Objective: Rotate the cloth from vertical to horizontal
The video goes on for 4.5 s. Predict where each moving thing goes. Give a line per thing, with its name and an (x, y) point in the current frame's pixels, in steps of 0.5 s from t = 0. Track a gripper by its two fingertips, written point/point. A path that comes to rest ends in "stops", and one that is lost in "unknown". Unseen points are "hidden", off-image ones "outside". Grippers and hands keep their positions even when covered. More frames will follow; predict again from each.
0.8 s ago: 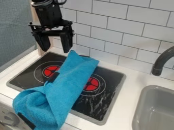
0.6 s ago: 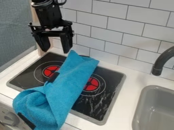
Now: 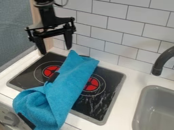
blue cloth: (57, 91) (56, 91) (56, 91) (56, 91) (58, 88) (64, 84) (71, 85) (74, 86) (77, 87) (80, 88)
black robot gripper: (44, 55)/(69, 50) (49, 64)/(69, 56) (53, 78)/(69, 68) (57, 93)/(68, 80) (59, 92)/(71, 80) (61, 88)/(78, 79) (62, 87)/(83, 83) (63, 85)/(82, 85) (64, 84)/(82, 88) (64, 82)/(82, 90)

